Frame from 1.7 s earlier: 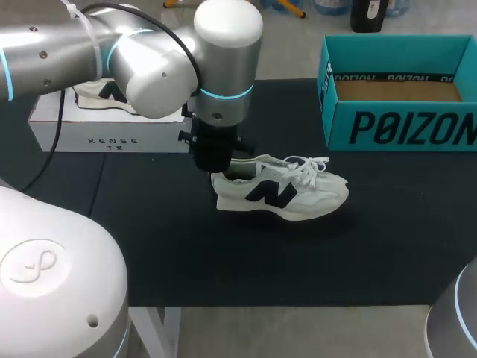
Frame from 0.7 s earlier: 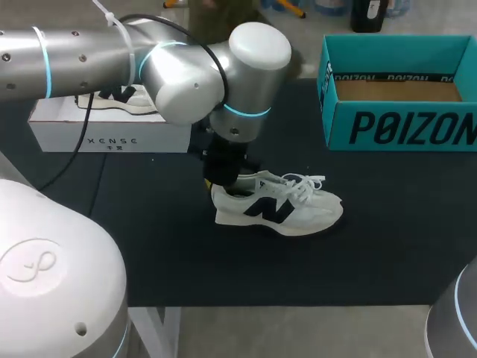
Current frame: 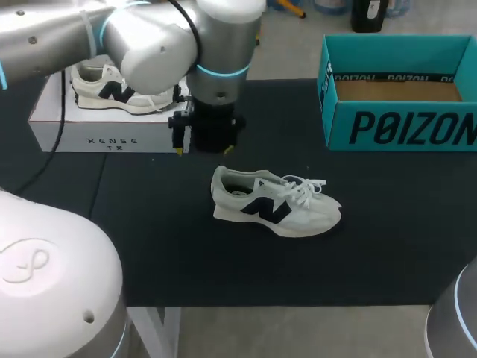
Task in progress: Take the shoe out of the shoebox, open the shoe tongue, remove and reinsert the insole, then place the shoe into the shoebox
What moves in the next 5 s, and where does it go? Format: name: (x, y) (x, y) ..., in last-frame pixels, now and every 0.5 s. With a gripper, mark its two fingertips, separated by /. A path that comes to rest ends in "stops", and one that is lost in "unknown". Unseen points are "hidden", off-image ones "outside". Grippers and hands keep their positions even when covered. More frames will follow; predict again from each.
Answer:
robot's left gripper: (220, 149)/(182, 152) (206, 149)/(167, 154) (201, 146)/(163, 160) (197, 154)/(168, 180) (190, 153)/(171, 187) (189, 167)/(169, 197) (192, 170)/(173, 201) (201, 180)/(187, 211) (202, 180)/(192, 210) (222, 181)/(212, 210) (222, 187)/(211, 216)

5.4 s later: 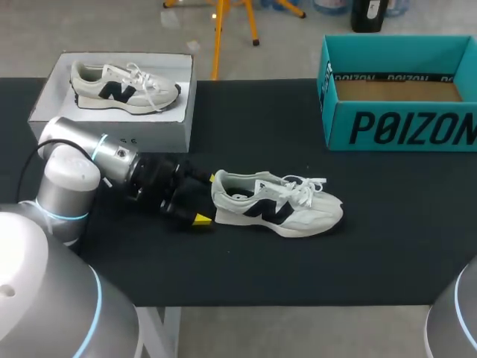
robot's left gripper: (221, 191)/(211, 220) (226, 193)/(217, 222) (229, 190)/(221, 219) (235, 193)/(228, 220) stops
robot's right gripper: outside outside outside outside outside (455, 168)/outside (356, 191)/(397, 187) (312, 190)/(354, 183) (300, 190)/(344, 188) (271, 186)/(313, 187) (251, 195)/(291, 193)

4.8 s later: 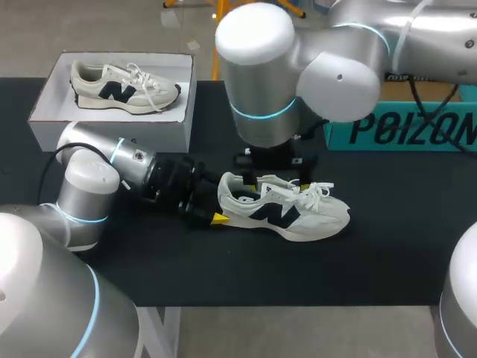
robot's right gripper: (257, 190)/(298, 190) (247, 194)/(286, 191) (256, 196)/(292, 190) (266, 200)/(300, 193) (274, 196)/(299, 191) (304, 188)/(306, 188) (301, 190)/(317, 189) (295, 186)/(306, 185) (322, 187)/(324, 187) (293, 176)/(316, 174) (277, 182)/(312, 165)

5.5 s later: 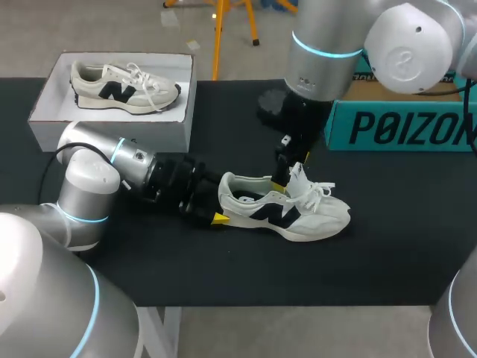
robot's right gripper: (280, 192)/(298, 166) (268, 191)/(268, 182) (264, 186)/(264, 186) (272, 185)/(272, 185) (269, 192)/(269, 192) (272, 191)/(273, 188) (271, 199)/(272, 188) (267, 215)/(268, 210) (268, 210)/(268, 210) (272, 199)/(272, 199) (278, 181)/(278, 181)

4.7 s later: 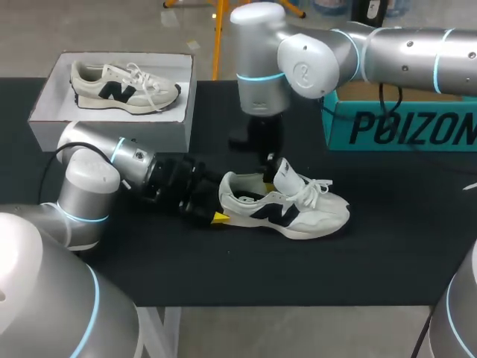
black insole with white logo: (284, 211) (284, 213) (284, 212) (284, 212) (284, 212) (284, 213) (284, 213) (284, 207) (286, 200) (281, 194) (272, 191)
robot's right gripper: (273, 191)/(273, 191) (278, 184)/(278, 184) (274, 194)/(274, 192) (270, 199)/(275, 184) (265, 215)/(269, 203) (268, 209)/(268, 209) (268, 203)/(268, 202) (268, 188)/(268, 188) (281, 182)/(281, 182) (266, 177)/(266, 177) (252, 165)/(253, 165)

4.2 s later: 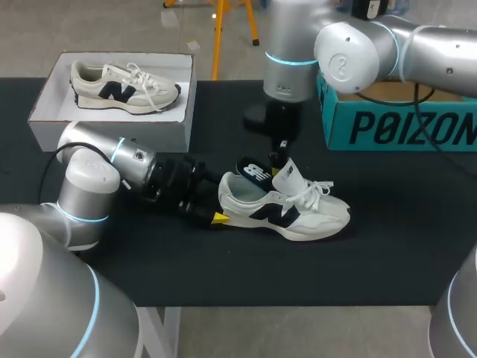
black insole with white logo: (286, 196) (277, 193) (269, 190) (262, 187) (262, 187) (257, 166) (252, 139) (250, 115) (257, 106) (270, 98) (284, 91)
robot's right gripper: (279, 177)/(279, 177) (257, 174)/(257, 173) (254, 167)/(254, 167) (257, 171)/(261, 163) (255, 180)/(258, 173) (252, 173)/(252, 172) (247, 153)/(247, 152) (252, 97)/(252, 96) (257, 95)/(257, 94) (273, 83)/(273, 83) (290, 71)/(290, 71)

